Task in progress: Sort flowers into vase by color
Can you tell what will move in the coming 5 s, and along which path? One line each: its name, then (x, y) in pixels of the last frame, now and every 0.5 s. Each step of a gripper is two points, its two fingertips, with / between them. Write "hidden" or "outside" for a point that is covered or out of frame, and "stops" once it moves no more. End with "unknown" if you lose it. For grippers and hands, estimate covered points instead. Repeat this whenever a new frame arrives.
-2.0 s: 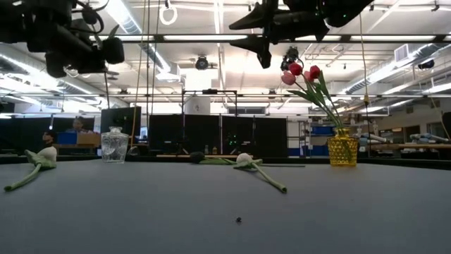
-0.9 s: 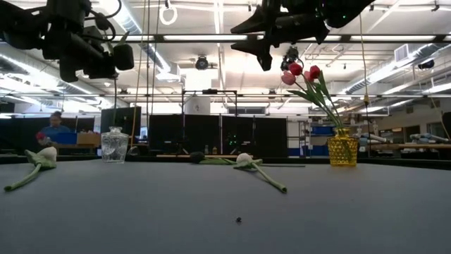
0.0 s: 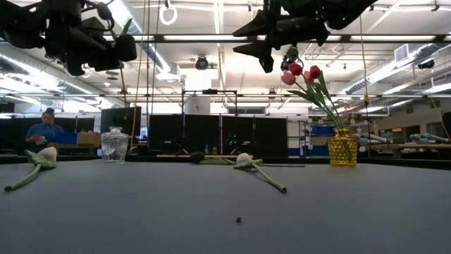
black tulip: (118, 59) (118, 59) (118, 65) (118, 69) (123, 76) (128, 83) (134, 88) stops
robot's left gripper: (123, 65)/(124, 65) (123, 72)/(124, 72) (123, 74)/(124, 73) (121, 79)/(122, 79) (115, 91)/(120, 90) (108, 99)/(123, 96) (105, 59)/(118, 53) (120, 51)/(127, 39) (125, 61)/(132, 47) (125, 67)/(132, 54) (122, 70)/(131, 58)
robot's right gripper: (233, 35)/(233, 49) (232, 36)/(233, 50) (232, 38)/(233, 52) (232, 38)/(233, 52) (235, 52)/(238, 66) (237, 67)/(242, 78) (240, 69)/(246, 77) (233, 141)/(242, 142) (238, 154)/(246, 153) (250, 166)/(256, 165) (250, 169)/(250, 169)

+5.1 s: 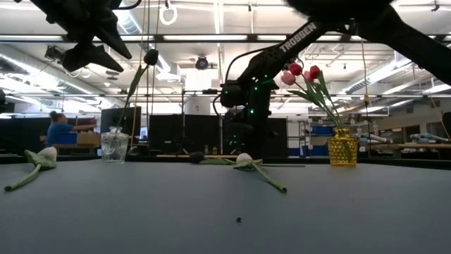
black tulip: (233, 162) (214, 114) (195, 66) (179, 25) (169, 7) (170, 16) (181, 21) (187, 16) (165, 21) (137, 33) (119, 46)
robot's left gripper: (122, 71)/(130, 58) (122, 71)/(130, 58) (139, 42)/(144, 27) (146, 18)/(148, 3) (156, 24)/(158, 8) (158, 24)/(161, 6) (179, 9)/outside outside outside (131, 35)/(132, 35) (122, 49)/(123, 48)
robot's right gripper: (249, 169)/(250, 169) (231, 132)/(231, 132) (209, 66)/(209, 66) (185, 30)/(185, 31) (172, 8)/(172, 8) (182, 26)/(183, 27) (186, 7)/(187, 8) (188, 5)/(189, 5) (191, 30)/(200, 41) (202, 40)/(213, 52) (198, 41)/(209, 52)

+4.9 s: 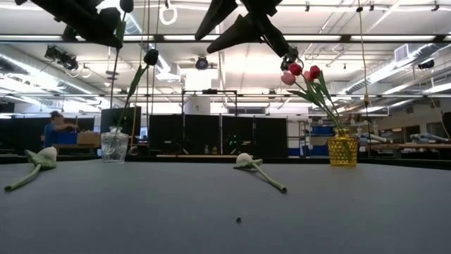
black tulip: (118, 45) (121, 50) (120, 50) (118, 51) (119, 55) (117, 51) (117, 57) (121, 75) (119, 82) stops
robot's left gripper: (121, 46)/(122, 46) (125, 55)/(125, 55) (123, 55)/(124, 55) (125, 54)/(125, 54) (119, 56)/(119, 56) (115, 57)/(115, 57) (119, 57)/(120, 57) (119, 74)/(121, 74) (100, 83)/(114, 83) (90, 72)/(104, 69) (95, 70)/(106, 64)
robot's right gripper: (198, 41)/(209, 52) (197, 43)/(208, 54) (196, 45)/(207, 56) (194, 45)/(204, 56) (194, 47)/(204, 58) (194, 53)/(204, 63) (194, 57)/(203, 67) (197, 63)/(207, 73) (233, 109)/(248, 116) (247, 156)/(262, 160) (245, 172)/(248, 172)

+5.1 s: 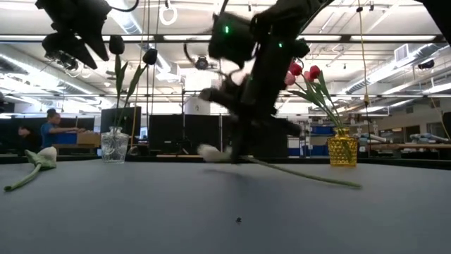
white tulip: (259, 163) (151, 62) (142, 47) (141, 38) (145, 32) (130, 30) (109, 38) (106, 49) (114, 57) (119, 62) (118, 71)
robot's left gripper: (96, 69)/(107, 61) (115, 37)/(118, 19) (151, 11)/outside (163, 15)/(163, 7) (165, 12)/(165, 12) (142, 18)/(143, 18) (115, 32)/(116, 32) (113, 33)/(114, 33) (123, 46)/(124, 46) (123, 51)/(123, 51) (124, 68)/(124, 68)
robot's right gripper: (235, 165)/(237, 166) (149, 52)/(150, 53) (143, 7)/(144, 9) (144, 7)/(145, 9) (139, 26)/(146, 39) (164, 87)/(177, 102) (188, 101)/(199, 113) (197, 109)/(207, 118) (206, 114)/(215, 122) stops

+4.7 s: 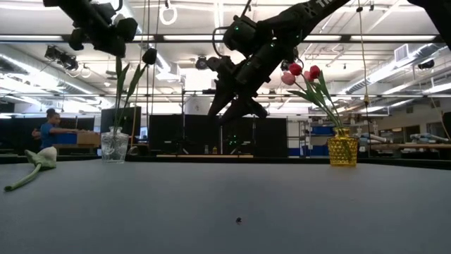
black tulip: (135, 87) (135, 87) (131, 86) (126, 84) (121, 82) (79, 94) (67, 94) (89, 87) (115, 82) stops
black tulip: (118, 82) (117, 82) (109, 83) (97, 85) (84, 87) (61, 97) (55, 95) (79, 87) (109, 82) (106, 83) (105, 83)
white tulip: (119, 64) (118, 75) (115, 81) (111, 83) (107, 85) (102, 88) (105, 91) (121, 94) (137, 97) stops
clear glass vase: (114, 146) (114, 146) (115, 146) (116, 146) (117, 145) (114, 145) (114, 145) (120, 145) (125, 146) stops
robot's left gripper: (123, 56)/(124, 56) (123, 72)/(124, 72) (106, 77)/(119, 76) (86, 85)/(103, 84) (59, 93)/(77, 91) (70, 92)/(87, 88) (88, 94)/(103, 90) (98, 113)/(113, 111) (124, 90)/(137, 87) (111, 81)/(122, 79) (133, 34)/(142, 30)

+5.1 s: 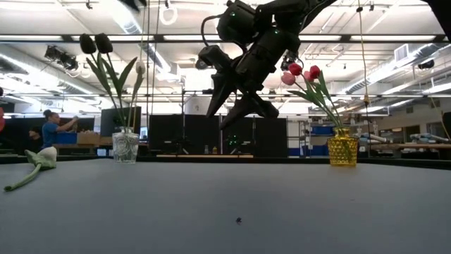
white tulip: (37, 166) (37, 166) (37, 166) (37, 166) (37, 166) (37, 166) (35, 166) (33, 166) (61, 145) (135, 92) (209, 39)
robot's left gripper: (139, 15)/(146, 10) outside (147, 12)/outside (104, 38)/(118, 18) (54, 127)/(77, 120) (33, 147)/(60, 146) (34, 145)/(61, 146) (18, 173)/(44, 173) (39, 170)/(44, 170) (142, 117)/(144, 116) (210, 48)/(211, 47)
robot's right gripper: (207, 118)/(220, 128) (203, 113)/(217, 125) (207, 109)/(226, 123) (274, 135)/(296, 143) (315, 144)/(329, 148) (314, 144)/(327, 148) (317, 144)/(329, 148) (321, 144)/(331, 148) (309, 145)/(319, 148) (312, 141)/(319, 147) (297, 143)/(306, 147)

